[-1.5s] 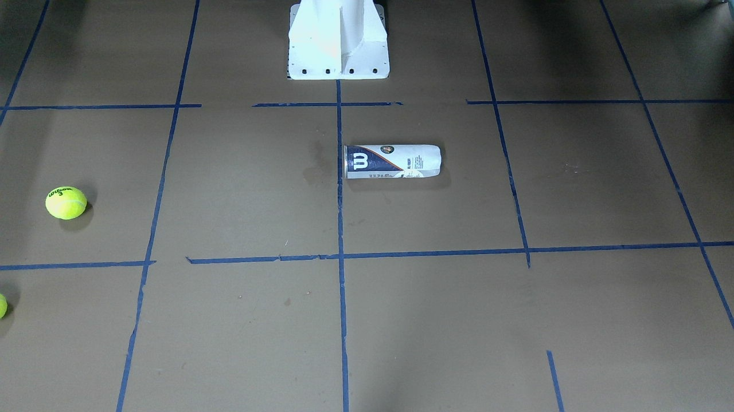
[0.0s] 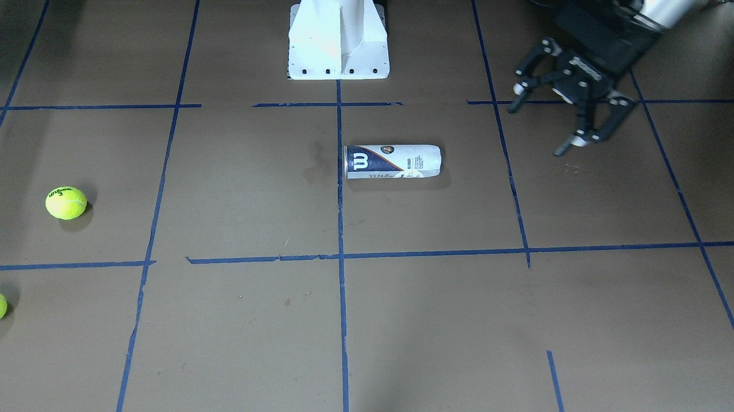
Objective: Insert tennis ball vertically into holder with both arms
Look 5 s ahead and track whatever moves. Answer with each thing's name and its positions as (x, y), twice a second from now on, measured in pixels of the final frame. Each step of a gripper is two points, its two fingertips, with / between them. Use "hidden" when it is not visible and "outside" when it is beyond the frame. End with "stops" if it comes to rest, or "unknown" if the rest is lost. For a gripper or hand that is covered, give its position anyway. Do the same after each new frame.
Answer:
tennis ball can: (392, 161) (392, 161) (392, 161) (392, 161) (392, 161) (392, 161) (392, 161) (392, 161) (392, 160) (392, 158) (381, 147)
robot's left gripper: (563, 155)/(519, 115) (468, 127)/(437, 86) (414, 124)/(390, 87) (384, 147)/(367, 114) (372, 153)/(361, 123) (362, 157)/(355, 129) (357, 165)/(351, 138) (358, 172)/(352, 146) (364, 175)/(359, 149) (366, 175)/(361, 152) (360, 168)/(355, 149)

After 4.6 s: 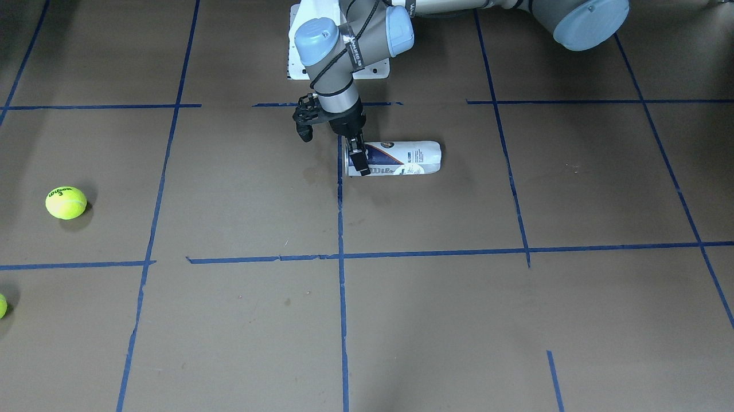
tennis ball can: (392, 158) (378, 144) (350, 127) (303, 108) (297, 110) (329, 149) (348, 176) (351, 182) (349, 179) stops
robot's left gripper: (366, 175)/(362, 153) (354, 162)/(349, 142) (318, 133)/(311, 113) (286, 104)/(269, 79) (306, 120)/(284, 91) (340, 168)/(319, 139) (358, 194)/(337, 166) (347, 189)/(329, 162) (348, 188)/(328, 160) (352, 191)/(330, 159) (354, 191)/(331, 159)

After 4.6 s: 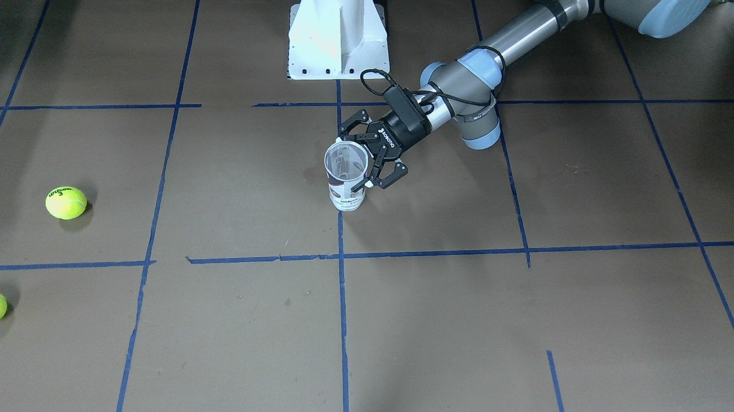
robot's right gripper: outside outside outside outside outside outside outside (38, 178)/outside (62, 185)/(15, 197) (79, 192)/(33, 204) (85, 195)/(41, 206)

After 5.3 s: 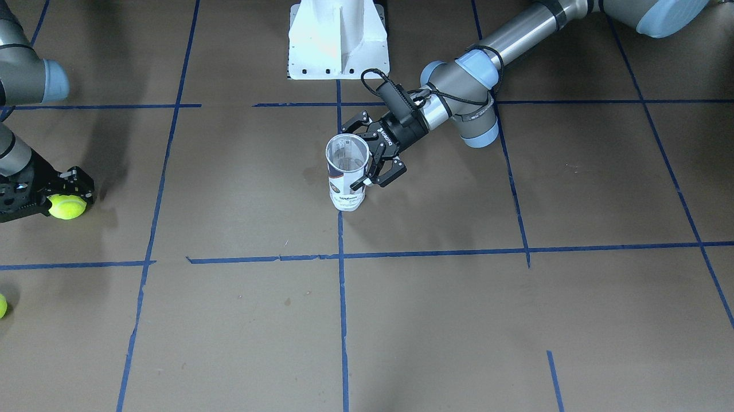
yellow tennis ball: (67, 203) (84, 192) (134, 168) (203, 138) (268, 111) (304, 115) (337, 121) (342, 125) (342, 151) (343, 182) (343, 190)
robot's right gripper: (90, 199)/(48, 210) (98, 197)/(66, 207) (142, 167)/(106, 177) (225, 139)/(188, 145) (303, 110)/(266, 114) (345, 111)/(308, 114) (362, 123)/(325, 126) (364, 125)/(324, 128) (370, 121)/(317, 125) (343, 133)/(287, 138) (227, 181)/(166, 191)

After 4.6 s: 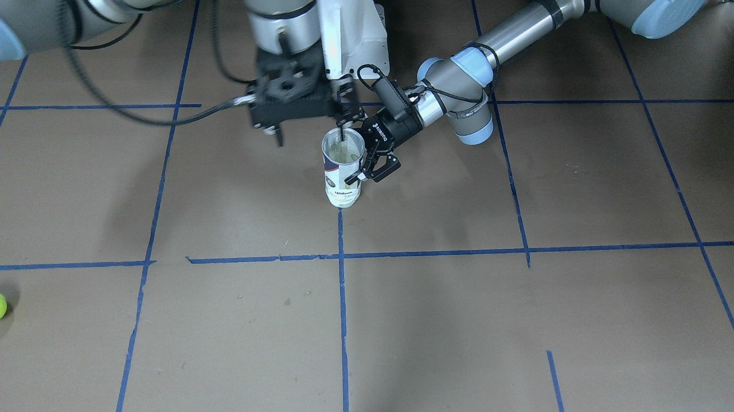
yellow tennis ball: (0, 306) (0, 306) (0, 306) (0, 306) (0, 306) (0, 306) (0, 306) (0, 306) (1, 303) (11, 286) (20, 268)
robot's right gripper: (321, 143)/(264, 150) (191, 192)/(127, 205) (41, 227)/outside outside outside (1, 277)/outside (3, 281)/outside outside (2, 290)/outside (0, 296)/outside (27, 268)/outside

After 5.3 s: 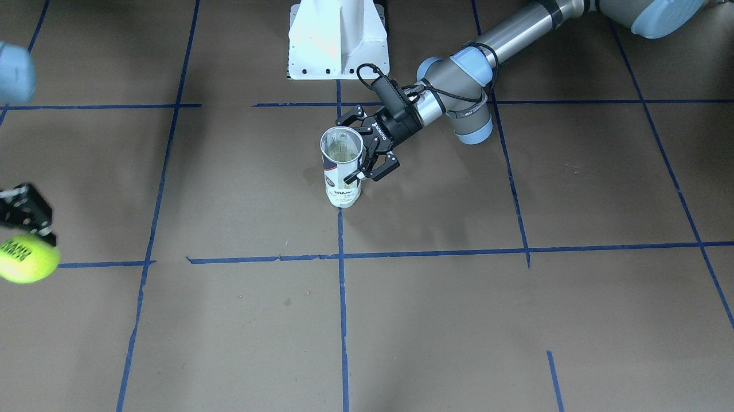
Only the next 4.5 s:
tennis ball can: (342, 166) (340, 166) (338, 165) (337, 164) (338, 164) (339, 164) (341, 164) (343, 164) (339, 153) (334, 141)
yellow tennis ball: (342, 190) (342, 189) (340, 188) (339, 187) (339, 187) (340, 187) (340, 187) (341, 187) (337, 178) (334, 168)
yellow tennis ball: (26, 257) (177, 193) (266, 151) (332, 128) (336, 153) (339, 165) (341, 165) (343, 165) (339, 155) (334, 143)
robot's left gripper: (344, 182)/(325, 151) (342, 180)/(323, 150) (340, 179)/(321, 149) (340, 179)/(321, 149) (339, 179)/(321, 149) (340, 179)/(321, 148) (342, 179)/(322, 147) (347, 173)/(327, 142) (340, 155)/(320, 122) (336, 145)/(316, 111)
robot's right gripper: (97, 216)/(56, 229) (261, 157)/(222, 161) (337, 120)/(300, 120) (353, 112)/(318, 112) (361, 108)/(310, 109) (361, 104)/(309, 106) (334, 109)/(279, 114) (304, 110)/(247, 117) (291, 111)/(234, 118) (279, 118)/(222, 126)

